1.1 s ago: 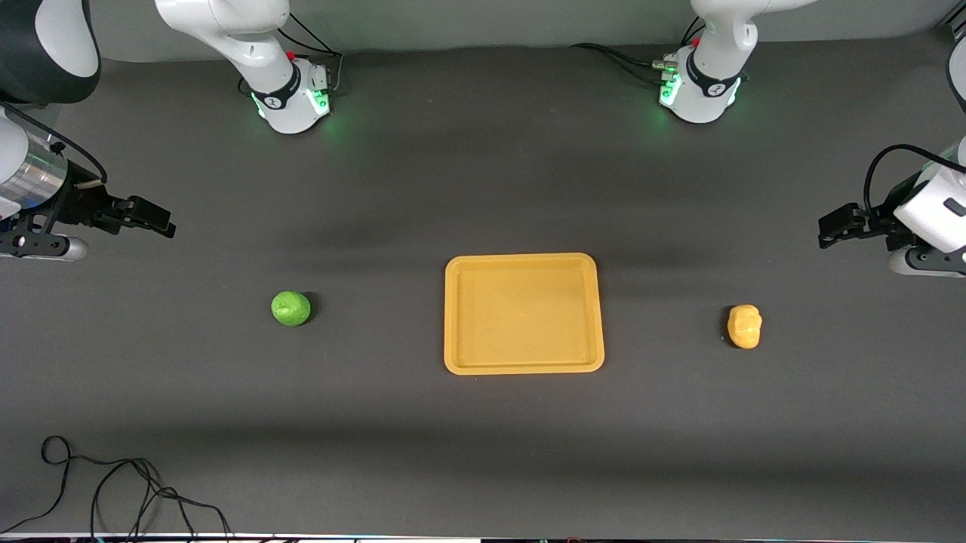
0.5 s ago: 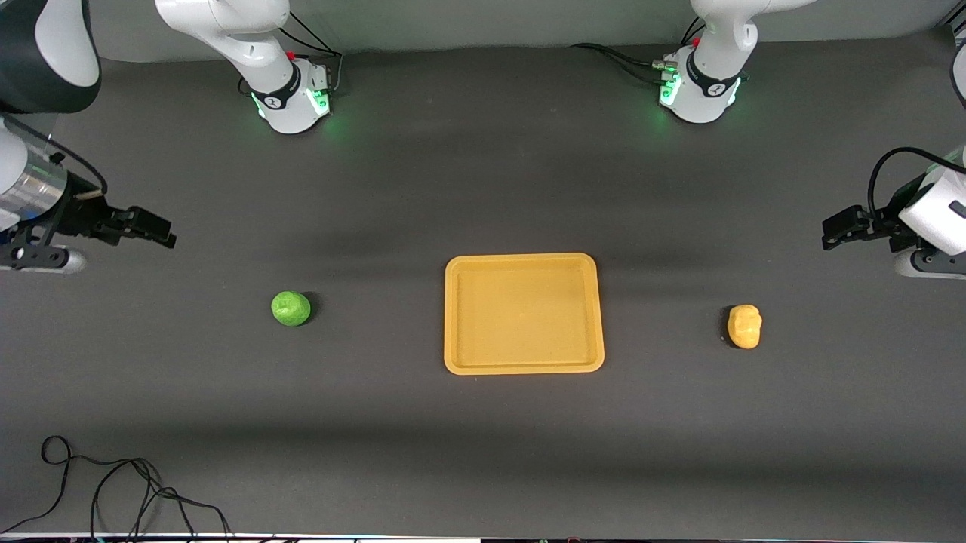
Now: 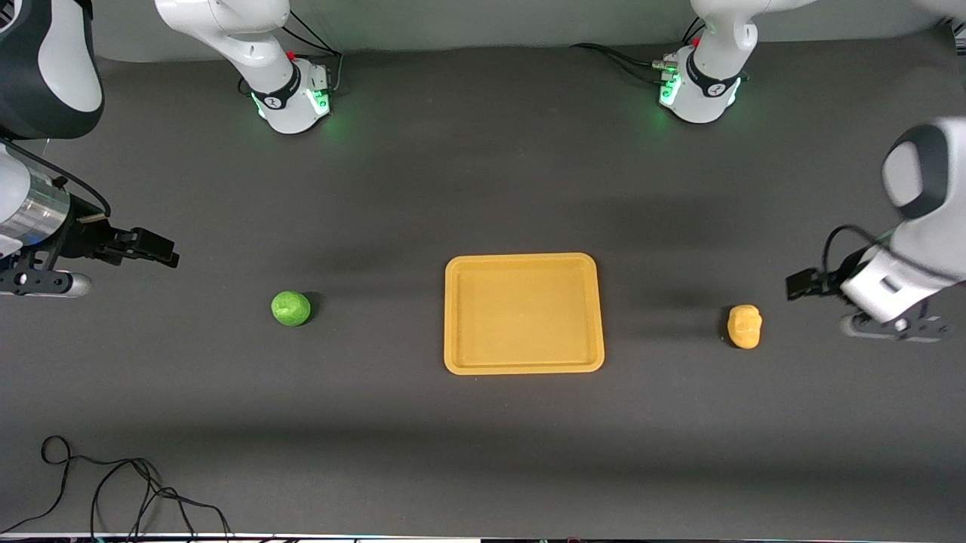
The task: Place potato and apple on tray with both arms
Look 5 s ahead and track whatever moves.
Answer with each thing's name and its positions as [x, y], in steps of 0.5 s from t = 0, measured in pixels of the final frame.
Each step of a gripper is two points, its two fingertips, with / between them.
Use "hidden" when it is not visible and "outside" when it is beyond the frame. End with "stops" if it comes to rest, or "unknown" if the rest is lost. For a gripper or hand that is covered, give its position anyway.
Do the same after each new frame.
yellow potato: [744, 326] [744, 326] [744, 326] [743, 324] [737, 307] [645, 288] [584, 296] hidden hidden [575, 305] [575, 305]
robot's left gripper: [791, 296]/[845, 299] [740, 319]/[785, 325] [729, 320]/[771, 327] [731, 324]/[756, 329] [729, 307]/[757, 310] [631, 287]/[660, 287] [573, 300]/[600, 297] [561, 304]/[590, 302] [570, 308]/[613, 304] [696, 304]/[751, 305] [822, 287]/[889, 287]
robot's right gripper: [124, 260]/[175, 262] [126, 263]/[177, 264] [110, 257]/[163, 259] [109, 265]/[162, 268] [96, 269]/[149, 272] [82, 271]/[135, 276] [138, 284]/[187, 286] [225, 313]/[269, 323] [252, 318]/[291, 321] [265, 314]/[302, 316] [272, 319]/[302, 320]

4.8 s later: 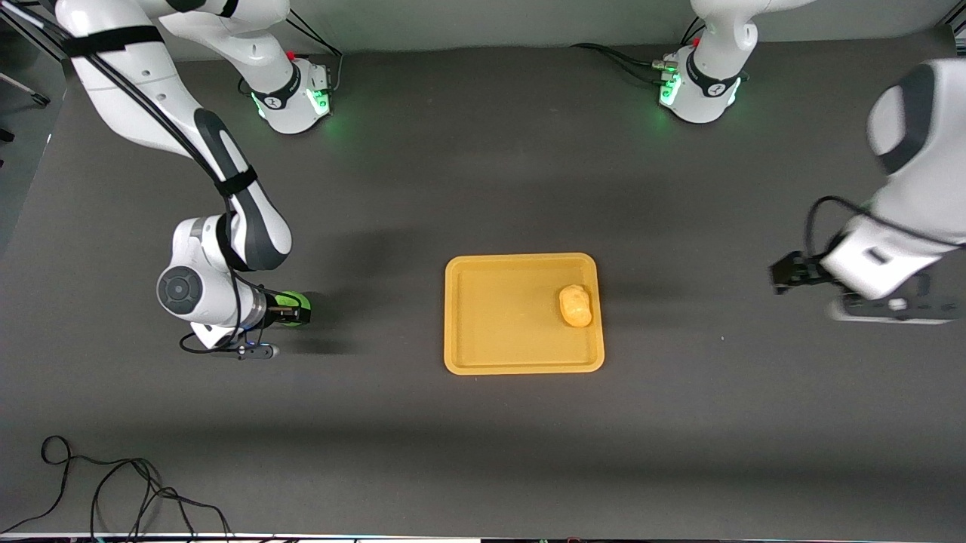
green apple: [291, 308] [291, 303] hidden [291, 303] [293, 303] [294, 303] [363, 326] [492, 333] [509, 315] stops
robot's left gripper: [782, 289]/[844, 290] [861, 280]/[929, 277] [850, 259]/[916, 257] [839, 243]/[904, 241] [841, 250]/[905, 248] [832, 275]/[893, 273] [832, 265]/[897, 264] [834, 264]/[899, 263] [835, 263]/[900, 262] [835, 263]/[900, 262] [827, 263]/[892, 262]
robot's right gripper: [270, 317]/[304, 318] [272, 319]/[285, 320] [335, 327]/[352, 329] [283, 327]/[323, 330] [271, 303]/[309, 307] [277, 303]/[306, 305] [338, 322]/[369, 332] [490, 328]/[517, 341] [493, 309]/[521, 320] [485, 302]/[521, 318] [375, 311]/[416, 336]

